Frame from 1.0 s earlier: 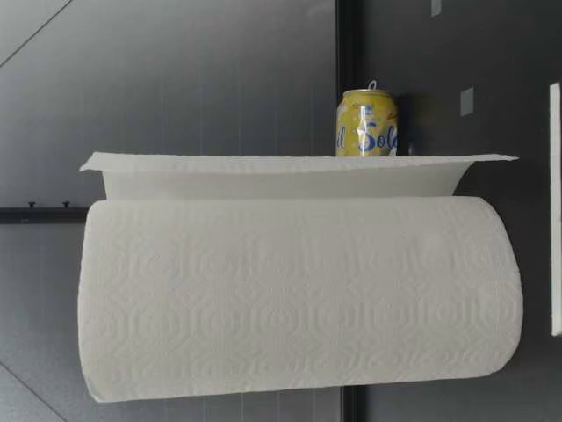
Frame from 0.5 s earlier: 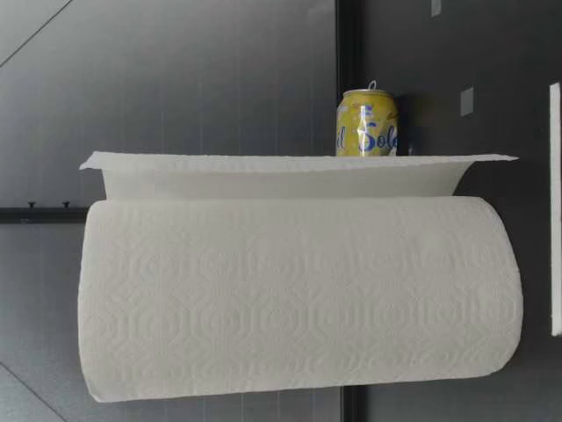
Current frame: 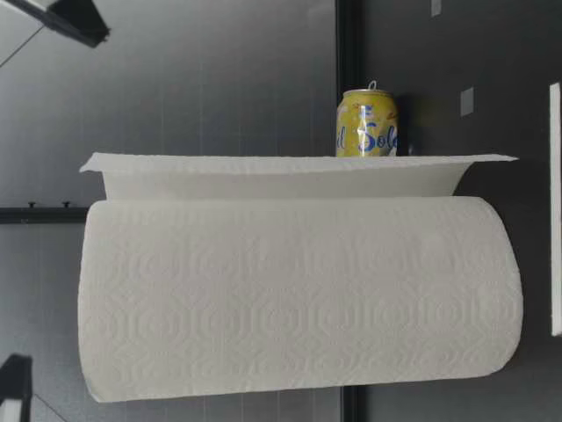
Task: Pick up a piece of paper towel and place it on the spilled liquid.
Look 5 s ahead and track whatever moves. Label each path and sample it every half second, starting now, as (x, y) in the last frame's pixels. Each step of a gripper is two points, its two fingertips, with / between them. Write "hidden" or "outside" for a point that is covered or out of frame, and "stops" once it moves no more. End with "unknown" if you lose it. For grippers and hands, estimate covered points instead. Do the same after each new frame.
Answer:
white paper towel sheet: (285, 176) (285, 176) (285, 176) (285, 175) (284, 174) (282, 172) (281, 167) (288, 149) (323, 102) (358, 55) (384, 20)
left gripper: (28, 357)/(16, 355) (76, 343)/(69, 340) (83, 341)/(75, 339) (90, 344)/(82, 342) (91, 349)/(83, 347) (91, 353)/(83, 352) (92, 352)/(84, 350) (87, 347)/(80, 345) (59, 355)/(51, 354) (31, 364)/(23, 362) (8, 370)/(1, 368)
right gripper: (100, 41)/(108, 33) (75, 64)/(83, 58) (192, 151)/(185, 142) (229, 194)/(215, 162) (223, 181)/(214, 161) (219, 169)/(214, 159) (229, 155)/(224, 150) (253, 130)/(248, 126) outside outside outside

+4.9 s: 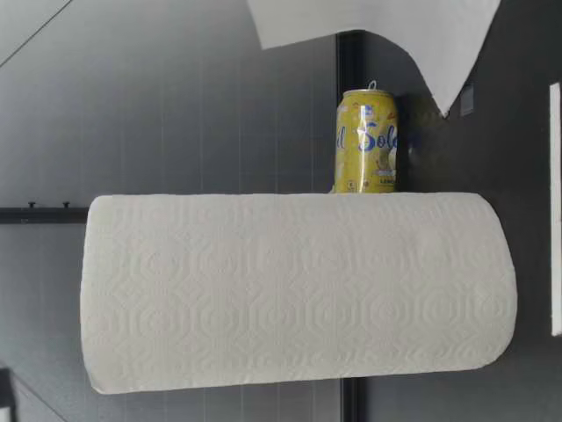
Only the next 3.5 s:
white paper towel sheet: (386, 18) (376, 29) (366, 41) (360, 48) (373, 44) (391, 37) stops
right gripper: outside outside outside (356, 34)/(358, 31) (355, 35)/(355, 32) (318, 35)/(313, 35) (225, 43)/(220, 39) outside

